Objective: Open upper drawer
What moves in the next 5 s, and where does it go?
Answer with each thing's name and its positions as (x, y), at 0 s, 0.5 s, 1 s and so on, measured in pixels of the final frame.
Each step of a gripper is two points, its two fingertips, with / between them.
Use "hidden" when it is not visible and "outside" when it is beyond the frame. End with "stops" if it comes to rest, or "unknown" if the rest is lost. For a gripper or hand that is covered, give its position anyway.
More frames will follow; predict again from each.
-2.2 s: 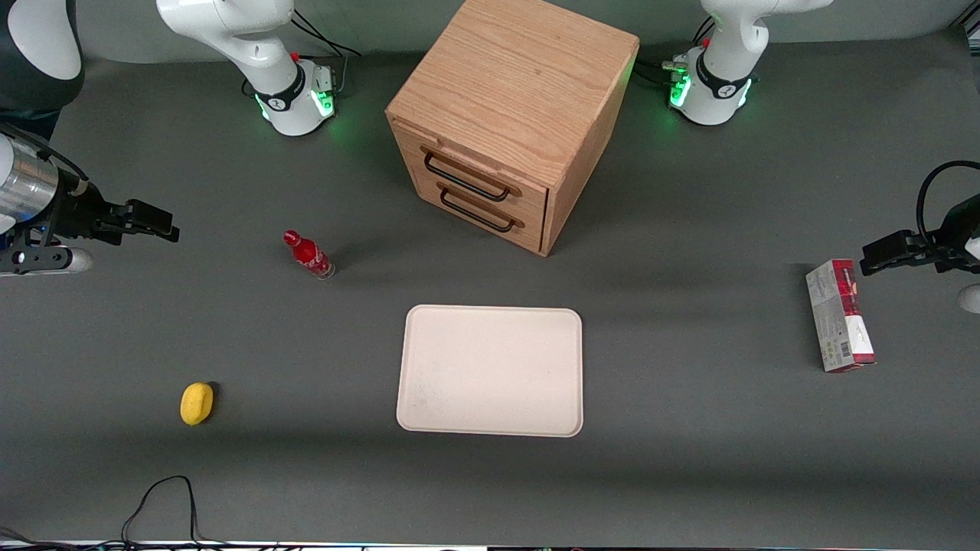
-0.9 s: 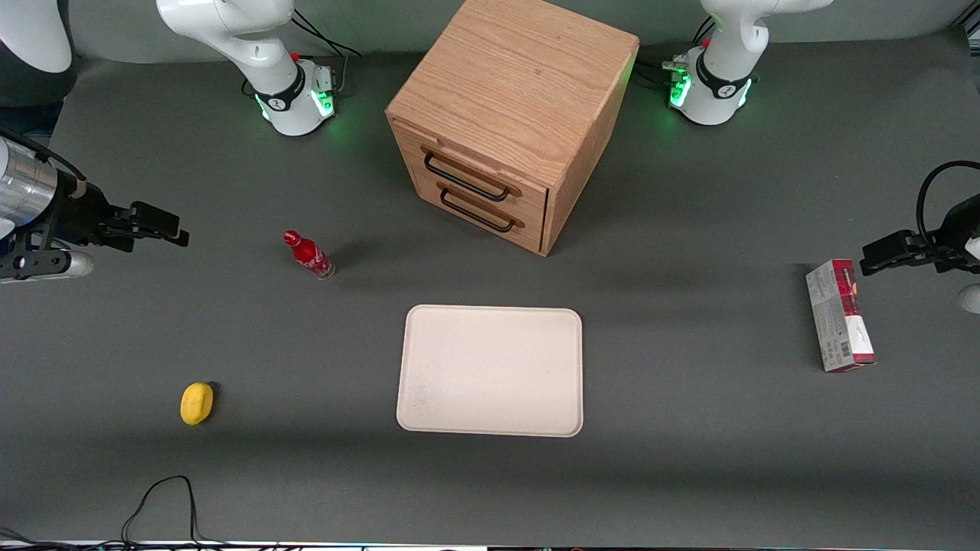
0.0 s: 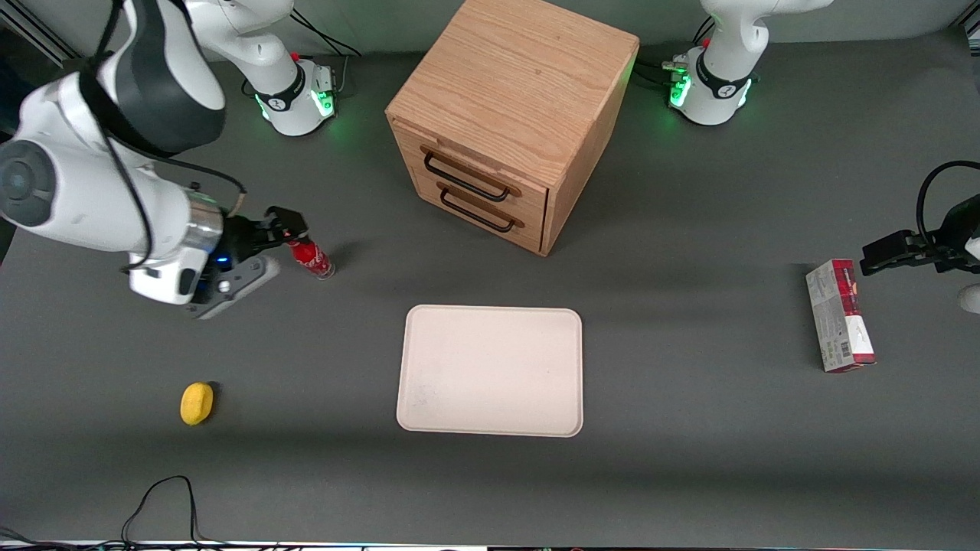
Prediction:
wooden upper drawer with black handle: (504, 112) (504, 112) (501, 116) (499, 119) (499, 119) (499, 119) (499, 119) (499, 119) (497, 122) (494, 127) (489, 138)
gripper: (263, 270)/(307, 241) (326, 250)/(364, 213) (375, 234)/(409, 194) (408, 233)/(439, 194) (423, 229)/(452, 189) (428, 227)/(457, 187) (434, 224)/(460, 184) (430, 229)/(456, 189) (431, 234)/(457, 195) (431, 241)/(456, 201) (425, 249)/(450, 210)

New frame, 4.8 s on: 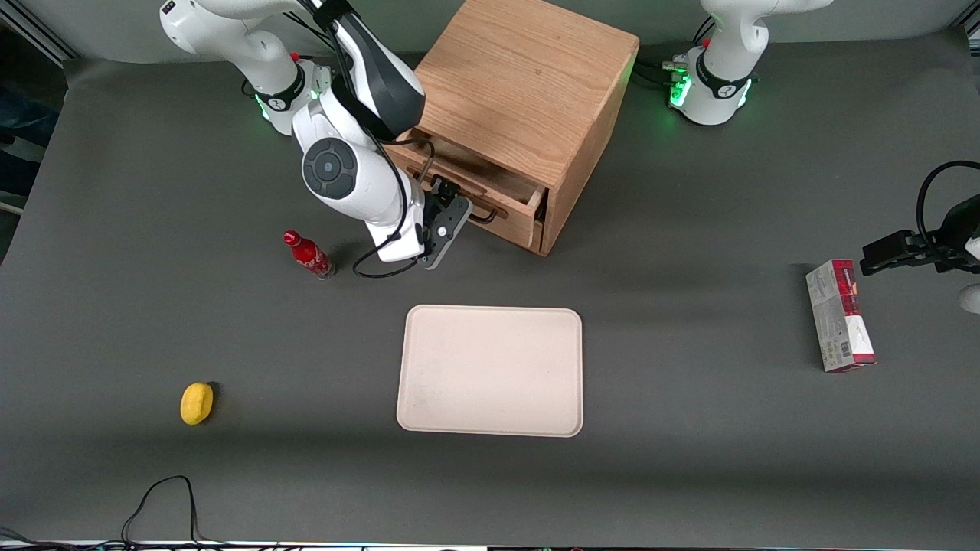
wooden upper drawer with black handle: (492, 132) (485, 145) (481, 153) (477, 159) (474, 164) (472, 167) (470, 172) (463, 184) (456, 196) (450, 205) (444, 216)
gripper: (430, 245)/(455, 206) (419, 254)/(445, 215) (412, 263)/(439, 224) (406, 269)/(433, 230) (404, 275)/(432, 235) (403, 280)/(432, 241) (400, 285)/(429, 247) (395, 296)/(424, 258) (384, 308)/(414, 269) (377, 319)/(408, 280) (367, 330)/(399, 291)

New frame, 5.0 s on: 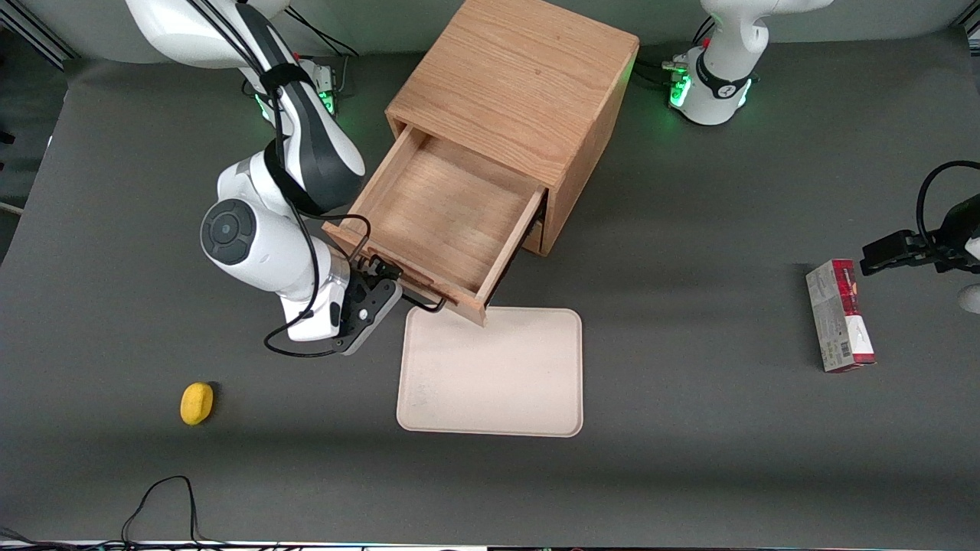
wooden upper drawer with black handle: (444, 216) (436, 228) stops
gripper: (367, 330)/(399, 291) (358, 342)/(392, 304) (350, 349)/(384, 311) (347, 349)/(381, 311) (331, 345)/(366, 305) (288, 305)/(325, 265) (203, 254)/(248, 225) (174, 234)/(224, 217) (160, 233)/(211, 222) (151, 219)/(204, 209) (153, 226)/(205, 220)

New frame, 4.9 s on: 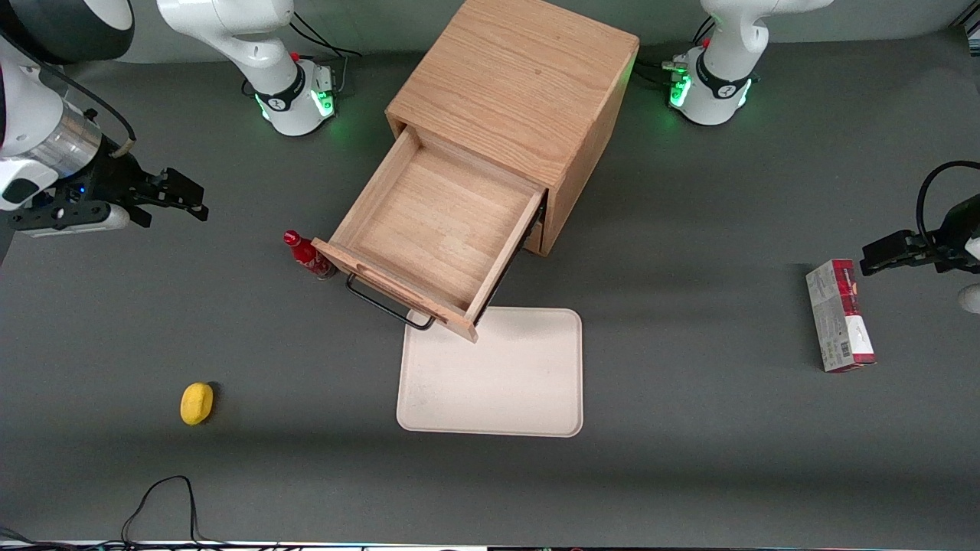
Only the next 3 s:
gripper: (152, 223)/(204, 217) (132, 242)/(186, 236) (119, 243)/(176, 234) (121, 249)/(177, 239) (138, 255)/(195, 243) (137, 277)/(193, 266) (131, 257)/(188, 246)

